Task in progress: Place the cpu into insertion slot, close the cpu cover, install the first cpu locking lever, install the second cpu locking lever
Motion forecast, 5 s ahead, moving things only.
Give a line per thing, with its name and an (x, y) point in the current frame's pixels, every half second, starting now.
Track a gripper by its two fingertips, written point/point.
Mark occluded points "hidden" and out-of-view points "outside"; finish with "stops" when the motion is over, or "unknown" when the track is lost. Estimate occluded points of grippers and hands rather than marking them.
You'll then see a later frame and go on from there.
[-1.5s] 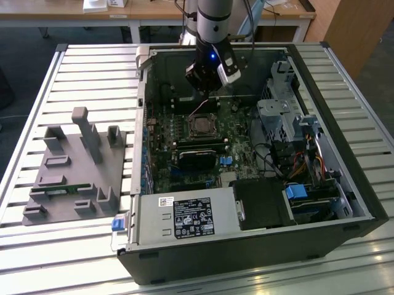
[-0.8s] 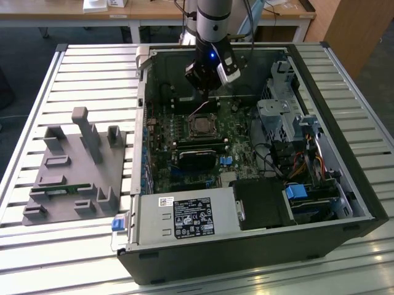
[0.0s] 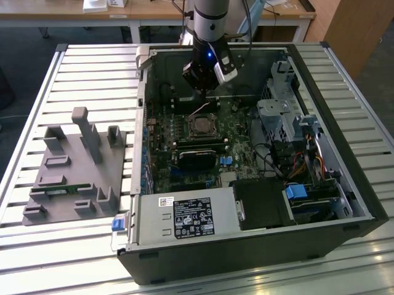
gripper: (208, 123)/(208, 123) (206, 123)/(206, 123) (206, 125)/(206, 125) (207, 126)/(207, 126) (209, 127)/(209, 127) (212, 129)/(211, 129) (212, 131)/(212, 131) (212, 132)/(212, 132) stops

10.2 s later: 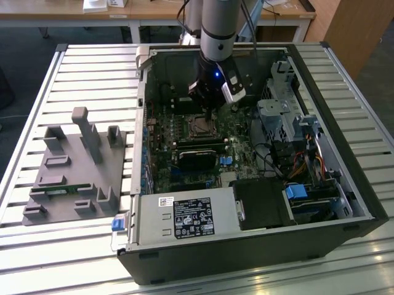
gripper: (214, 139)/(214, 139) (214, 140)/(214, 140) (215, 139)/(214, 139) (215, 136)/(215, 136) (215, 136)/(215, 136) (215, 138)/(215, 138) (216, 141)/(216, 141) (217, 146)/(216, 146) (217, 148)/(217, 148) (216, 149)/(216, 149) (211, 149)/(211, 149)

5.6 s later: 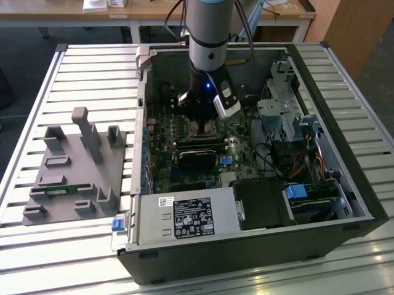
gripper: (205, 150)/(205, 150) (204, 152)/(204, 152) (203, 152)/(203, 152) (202, 153)/(201, 153) (200, 155)/(200, 155) (200, 156)/(200, 156) (200, 155)/(200, 155) (199, 155)/(199, 155) (198, 156)/(198, 156) (197, 157)/(197, 157) (195, 157)/(195, 157)

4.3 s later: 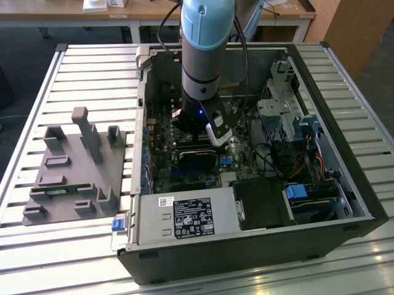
gripper: (198, 157)/(197, 157) (196, 157)/(196, 157) (194, 157)/(194, 157) (193, 157)/(193, 157) (192, 157)/(192, 157) (192, 157)/(192, 157) stops

